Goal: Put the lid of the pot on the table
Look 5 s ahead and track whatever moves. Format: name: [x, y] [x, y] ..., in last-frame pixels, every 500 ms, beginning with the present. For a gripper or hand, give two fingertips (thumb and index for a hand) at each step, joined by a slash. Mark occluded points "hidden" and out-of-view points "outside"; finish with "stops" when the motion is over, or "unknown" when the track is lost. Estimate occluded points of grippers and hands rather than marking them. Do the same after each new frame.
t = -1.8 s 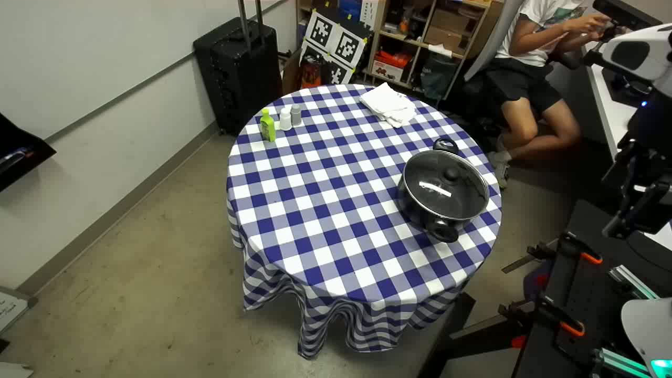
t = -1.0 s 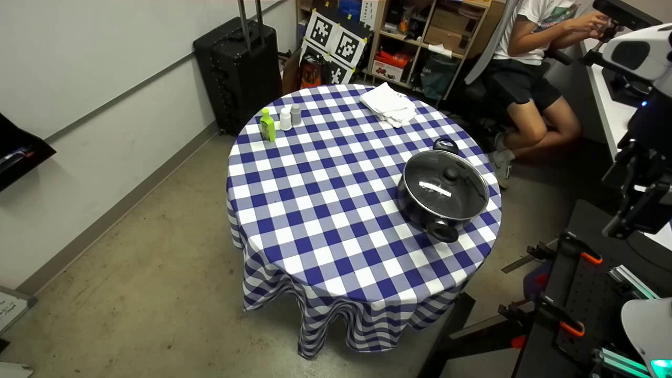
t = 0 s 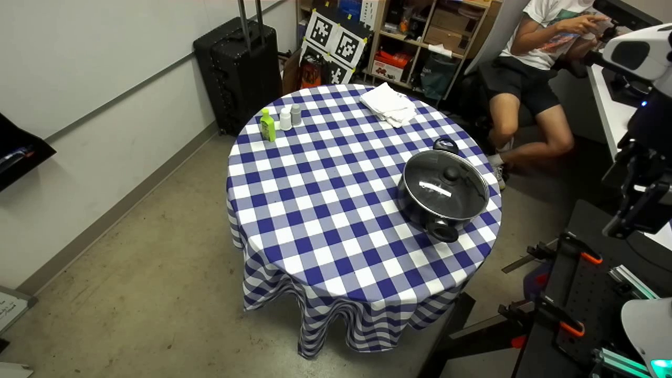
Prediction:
human hand: [598, 18]/[609, 19] outside outside outside outside outside [595, 17]/[605, 20] [596, 16]/[607, 19] [596, 15]/[608, 18] [591, 15]/[602, 18] [586, 16]/[595, 18]
gripper: [609, 183]/[609, 230] [588, 165]/[585, 202] [510, 118]/[500, 137] [469, 98]/[450, 109] [464, 116]/[446, 132] [461, 137]/[444, 154] [455, 147]/[438, 164] [461, 150]/[445, 167] [464, 158]/[446, 175] [465, 166]/[446, 181] [464, 169]/[445, 183]

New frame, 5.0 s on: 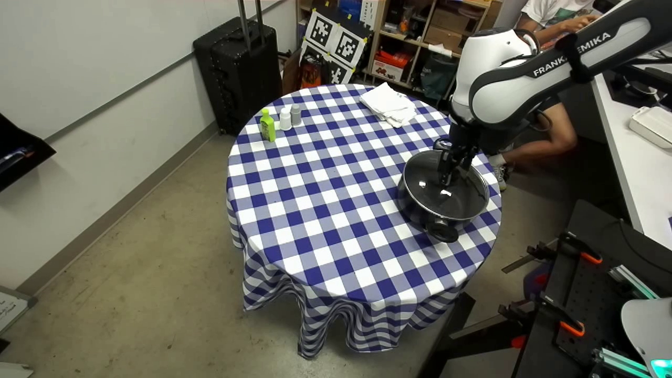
glass pot lid with black knob: [446, 184] [446, 184] [446, 184] [446, 184] [446, 184] [446, 184] [444, 181] [441, 179] [426, 204] [404, 244] [379, 251]
gripper: [464, 169]/[445, 183] [459, 168]/[440, 181] [457, 166]/[438, 179] [459, 164]/[439, 177] [463, 170]/[444, 183] [459, 174]/[448, 182] [458, 174]/[448, 181] [453, 167]/[443, 175] [439, 183]/[430, 195] [418, 238]/[410, 255] [391, 235]/[381, 251]

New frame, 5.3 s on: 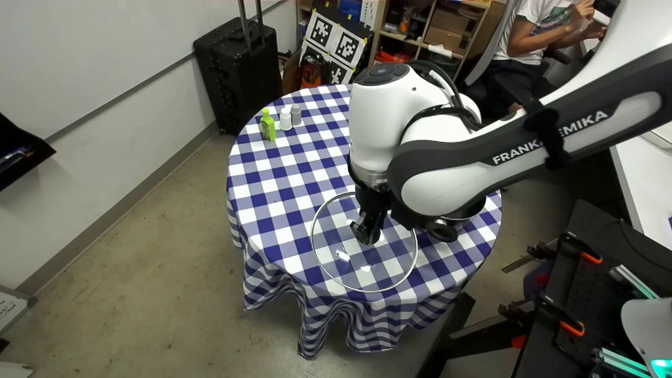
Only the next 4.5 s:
glass pot lid with black knob: [364, 240] [358, 229] [361, 227] [364, 228] [364, 236] stops
gripper: [377, 226]/[366, 240] [369, 217]/[358, 229] [370, 216]/[358, 227] [375, 218]/[363, 227] [374, 226]/[362, 235] [379, 222]/[359, 236] [389, 199]/[363, 216] [434, 176]/[406, 193] [503, 165]/[484, 190] [523, 169]/[509, 197]

